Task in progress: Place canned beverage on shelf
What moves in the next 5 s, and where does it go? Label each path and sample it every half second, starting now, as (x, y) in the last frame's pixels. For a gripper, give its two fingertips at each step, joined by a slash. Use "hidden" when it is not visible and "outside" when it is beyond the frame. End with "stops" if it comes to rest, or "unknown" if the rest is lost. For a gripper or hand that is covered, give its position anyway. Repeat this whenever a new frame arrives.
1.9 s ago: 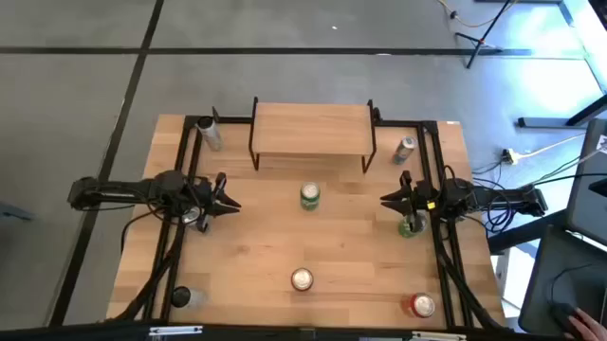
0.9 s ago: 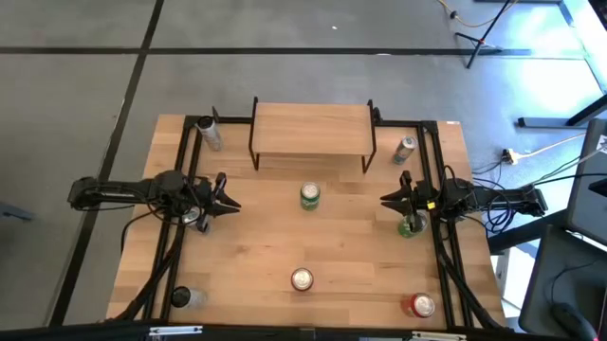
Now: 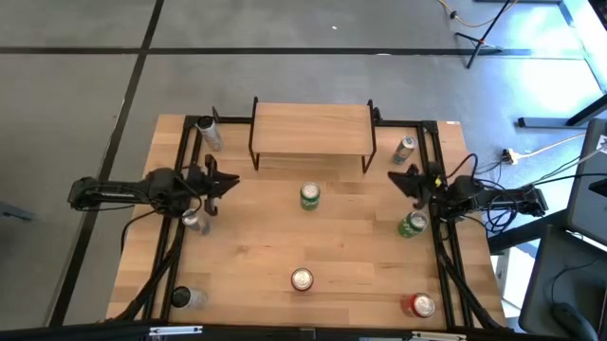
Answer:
slim silver and blue can: (404, 150) (404, 150) (404, 150) (404, 150) (404, 150) (404, 150) (404, 150) (404, 150) (407, 146) (405, 139) (380, 119)
robot's left gripper: (239, 177)/(239, 180) (229, 161)/(229, 164) (230, 158)/(230, 161) (229, 157)/(230, 160) (229, 157)/(230, 159) (230, 157)/(230, 160) (230, 157)/(230, 160) (230, 157)/(230, 160) (229, 156)/(230, 159) (232, 158)/(233, 166) (232, 159)/(233, 167)
robot's right gripper: (388, 176)/(387, 174) (405, 148)/(405, 147) (419, 129)/(423, 128) (415, 122)/(419, 121) (412, 127)/(422, 126) (405, 136)/(427, 133) (398, 143)/(419, 142) (399, 149)/(415, 148) (405, 146)/(416, 143) (414, 129)/(425, 127) (385, 116)/(395, 109)

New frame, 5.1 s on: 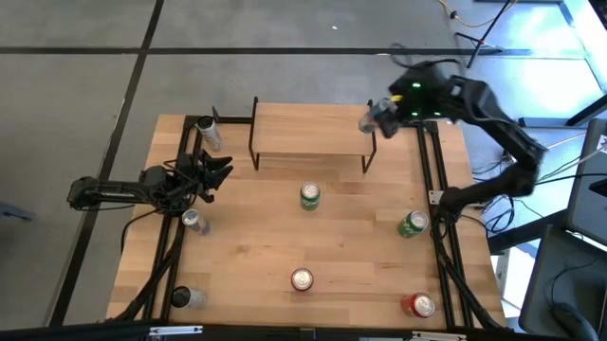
slim silver and blue can: (376, 116) (365, 116) (360, 117) stops
robot's left gripper: (232, 159)/(233, 167) (233, 160)/(234, 168) (233, 160)/(234, 169) (233, 160)/(234, 168) (233, 160)/(233, 168) (238, 154)/(239, 165) (238, 136)/(239, 146) (235, 136)/(235, 148) (227, 163)/(231, 182) (210, 189)/(221, 202) (189, 202)/(207, 212)
robot's right gripper: (376, 116)/(386, 108) (358, 117)/(365, 108) (359, 119)/(365, 109) (358, 124)/(365, 111) (365, 120)/(375, 104) (364, 135)/(372, 116) (361, 157)/(363, 135) (353, 161)/(355, 138) (335, 157)/(342, 137) (332, 198)/(335, 178) (331, 208)/(334, 188)

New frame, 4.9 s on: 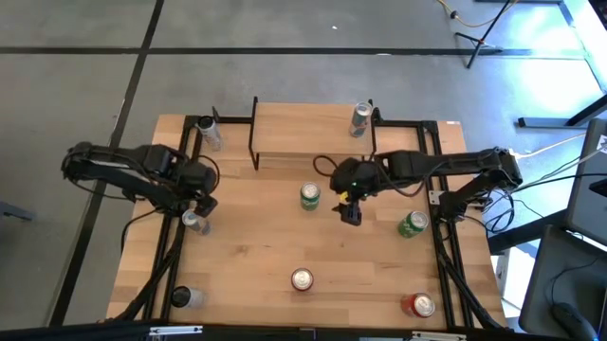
slim silver and blue can: (195, 222) (195, 222) (195, 222) (197, 222) (217, 221) (255, 216) (280, 219) (285, 223) stops
robot's left gripper: (190, 201)/(207, 212) (185, 204)/(205, 215) (182, 210)/(201, 222) (188, 217)/(204, 228) (204, 219)/(212, 227) (249, 203)/(255, 215) (274, 209)/(278, 221) (280, 213)/(284, 229) (274, 202)/(277, 222) (238, 199)/(238, 220) (226, 199)/(226, 218)
robot's right gripper: (333, 209)/(335, 189) (330, 208)/(333, 188) (330, 206)/(333, 186) (330, 207)/(333, 186) (329, 208)/(331, 188) (328, 207)/(330, 186) (343, 219)/(347, 198) (346, 225)/(352, 204) (334, 226)/(339, 205) (289, 224)/(295, 204) (279, 228)/(287, 210)

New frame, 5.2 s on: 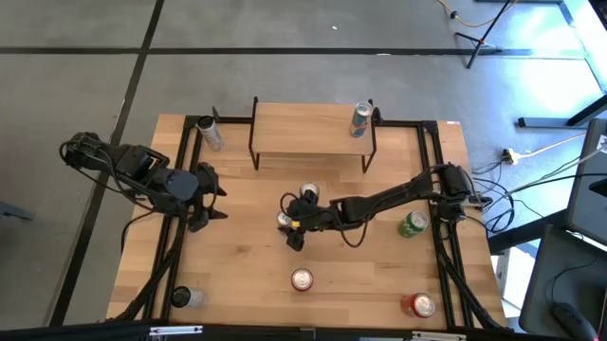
slim silver and blue can: (285, 224) (284, 221) (331, 177) (357, 145) (364, 135) stops
robot's left gripper: (227, 196)/(227, 216) (230, 196)/(231, 215) (241, 192)/(243, 211) (257, 189)/(261, 208) (259, 180)/(267, 196) (261, 177)/(269, 194) (261, 176)/(269, 192) (261, 176)/(270, 192) (266, 176)/(273, 192) (280, 186)/(286, 204) (264, 183)/(269, 202)
robot's right gripper: (279, 227)/(286, 210) (278, 221)/(282, 210) (324, 179)/(328, 166) (350, 147)/(352, 135) (361, 134)/(363, 122) (362, 137)/(365, 127) (359, 134)/(363, 125) (358, 136)/(366, 116) (362, 136)/(366, 116) (340, 181)/(340, 157) (314, 202)/(317, 179)

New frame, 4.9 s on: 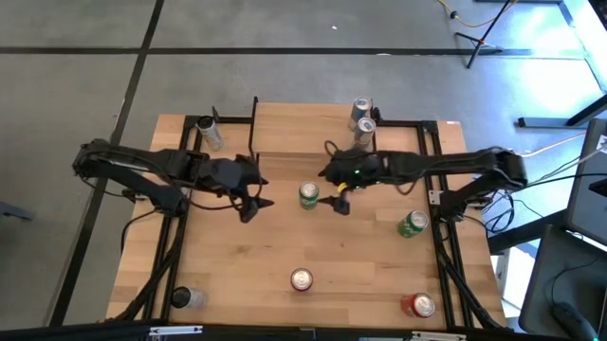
green soda can: (309, 196) (309, 196) (308, 186) (307, 173) (306, 160) (321, 131) (331, 117) stops
robot's left gripper: (268, 184)/(273, 202) (241, 178)/(244, 196) (229, 171)/(230, 190) stops
robot's right gripper: (317, 200)/(319, 176) (303, 201)/(307, 179) (305, 204)/(311, 183) (303, 197)/(308, 183) (301, 168)/(309, 153) (320, 128)/(332, 117) (327, 116)/(339, 107) (327, 118)/(340, 108) (325, 118)/(342, 105) (333, 125)/(348, 110) (350, 182)/(363, 164)

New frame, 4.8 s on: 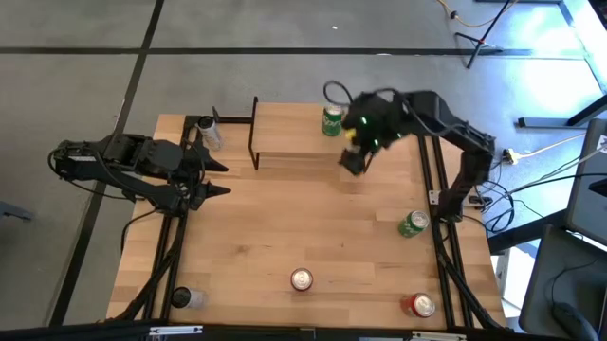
green soda can: (413, 224) (413, 224) (413, 224) (413, 224) (403, 226) (358, 222) hidden hidden hidden (338, 227) (338, 227)
robot's left gripper: (229, 171)/(231, 190) (228, 171)/(230, 190) (228, 171)/(230, 190) (228, 171)/(230, 190) (228, 171)/(230, 190) (228, 171)/(230, 190) (228, 171)/(230, 190) (228, 171)/(230, 190) (228, 171)/(230, 190) (240, 181)/(241, 200) (250, 184)/(252, 200)
robot's right gripper: (339, 164)/(352, 146) (379, 196)/(396, 182) (406, 219)/(427, 209) (409, 226)/(430, 216) (400, 228)/(415, 221) (356, 223)/(365, 212) (340, 228)/(344, 212) (338, 235)/(342, 215) (338, 231)/(341, 212) (340, 226)/(343, 207) (340, 233)/(344, 214)

